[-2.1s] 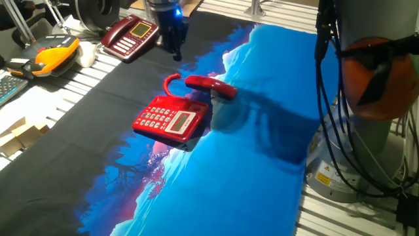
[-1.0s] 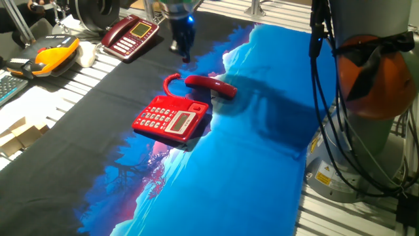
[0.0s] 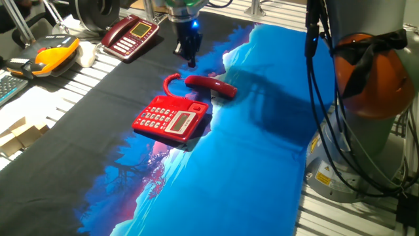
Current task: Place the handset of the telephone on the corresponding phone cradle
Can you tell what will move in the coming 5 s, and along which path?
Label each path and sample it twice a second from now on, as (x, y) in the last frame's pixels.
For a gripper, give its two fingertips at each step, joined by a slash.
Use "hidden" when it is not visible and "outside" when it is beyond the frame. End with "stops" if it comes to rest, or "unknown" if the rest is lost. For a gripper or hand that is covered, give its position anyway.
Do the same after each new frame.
red telephone handset: (211, 86) (211, 86) (211, 86) (211, 86) (211, 86) (211, 86) (211, 86) (210, 85) (207, 82) (199, 78) (189, 81)
gripper: (192, 65)/(192, 65) (191, 66)/(192, 64) (190, 68)/(196, 61) (194, 76)/(201, 66) (198, 82)/(206, 70) (202, 88)/(210, 76) (203, 88)/(211, 77) (204, 87)/(209, 79) (201, 83)/(206, 75) (189, 78)/(195, 69) (180, 83)/(187, 74)

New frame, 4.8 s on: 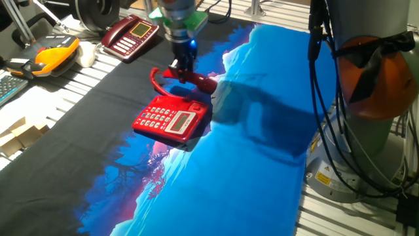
red telephone handset: (190, 79) (187, 83) (188, 81) (188, 81) (188, 81) (179, 83) (176, 92) (176, 97) (177, 99) (178, 101) (178, 103)
gripper: (183, 81)/(190, 72) (180, 84)/(187, 75) (180, 82)/(187, 74) (180, 82)/(188, 74) (180, 82)/(188, 74) (171, 84)/(179, 75) (167, 95)/(175, 86) (168, 97)/(176, 88) (170, 101)/(177, 92) stops

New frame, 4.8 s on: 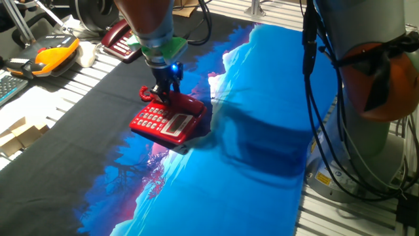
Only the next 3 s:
gripper: (168, 102)/(176, 93) (167, 102)/(175, 93) (166, 102)/(175, 93) (164, 102)/(176, 90) (163, 95)/(176, 82) (163, 74)/(173, 64) (171, 63)/(173, 61)

